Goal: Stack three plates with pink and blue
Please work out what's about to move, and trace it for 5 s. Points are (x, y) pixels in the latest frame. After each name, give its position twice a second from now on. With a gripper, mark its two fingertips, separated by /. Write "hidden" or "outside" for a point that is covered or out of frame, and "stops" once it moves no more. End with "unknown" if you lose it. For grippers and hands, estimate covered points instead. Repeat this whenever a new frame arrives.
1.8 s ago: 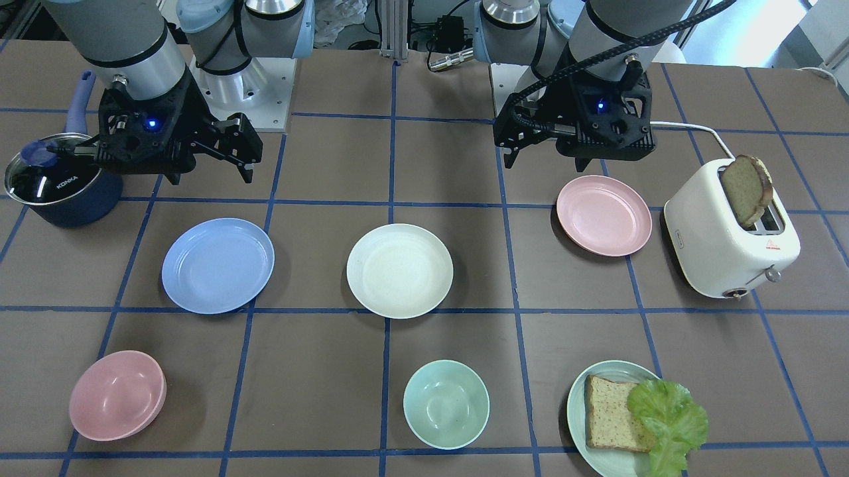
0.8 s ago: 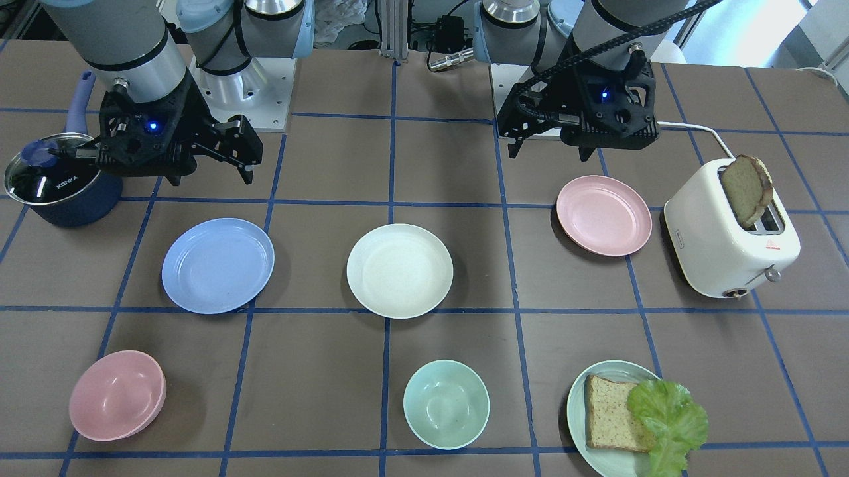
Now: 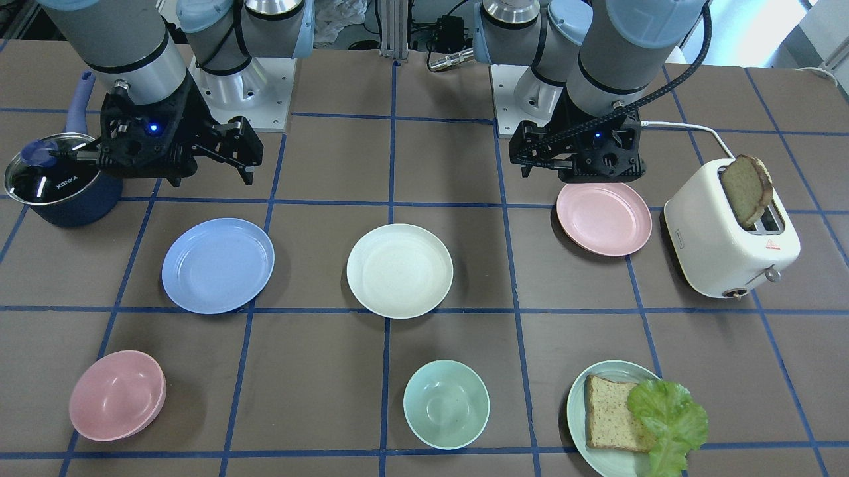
pink plate: (604, 215) (604, 215) (604, 215) (604, 215) (602, 214) (599, 212) (576, 218) (533, 234) (489, 250) (450, 254) (411, 258)
robot's left gripper: (585, 169)/(526, 170) (590, 175)/(532, 178) (587, 201)/(538, 206) (574, 211)/(538, 217) (577, 204)/(540, 210) (561, 207)/(550, 209) (543, 211)/(541, 211) (509, 221)/(507, 221) (434, 231)/(432, 231) (375, 239)/(374, 238) (355, 241)/(353, 240)
robot's right gripper: (248, 180)/(183, 182) (238, 194)/(174, 196) (193, 233)/(134, 232) (192, 251)/(141, 250) (201, 251)/(153, 249) (199, 256)/(161, 254) (190, 259)/(172, 258) (182, 258)/(178, 258) (173, 252)/(170, 252) (162, 248)/(159, 248) (158, 248)/(155, 248)

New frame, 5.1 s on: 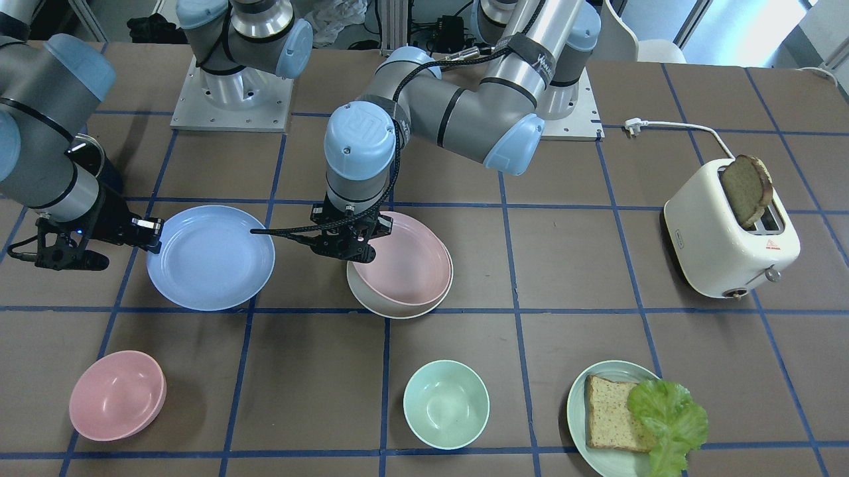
blue plate: (211, 257) (214, 257) (256, 259) (302, 261) (349, 267) (377, 270) (382, 270) (388, 270) (393, 269) stops
robot's left gripper: (351, 239)/(349, 238) (359, 236)/(335, 231) (431, 226)/(372, 218) (512, 170)/(451, 164) (562, 152)/(502, 150) (566, 150)/(507, 148) stops
robot's right gripper: (159, 248)/(157, 248) (163, 248)/(160, 248) (187, 246)/(184, 246) (251, 246)/(248, 246) (302, 246)/(299, 246) (331, 248)/(328, 247) (340, 248)/(338, 248) (342, 249)/(339, 248) (353, 261)/(319, 252) (302, 285)/(250, 278) (233, 259)/(170, 254)

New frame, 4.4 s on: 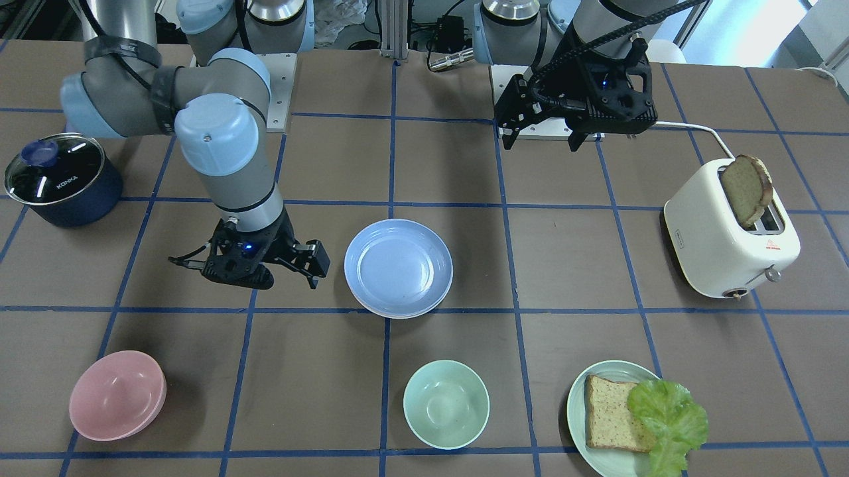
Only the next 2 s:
robot's left gripper: (569, 146)/(509, 144) (569, 146)/(509, 144) (569, 147)/(509, 145) (569, 148)/(509, 146) (589, 156)/(526, 154)
robot's right gripper: (313, 282)/(263, 275) (241, 268)/(180, 263) (221, 204)/(149, 200) (221, 190)/(148, 186) (225, 193)/(153, 188)

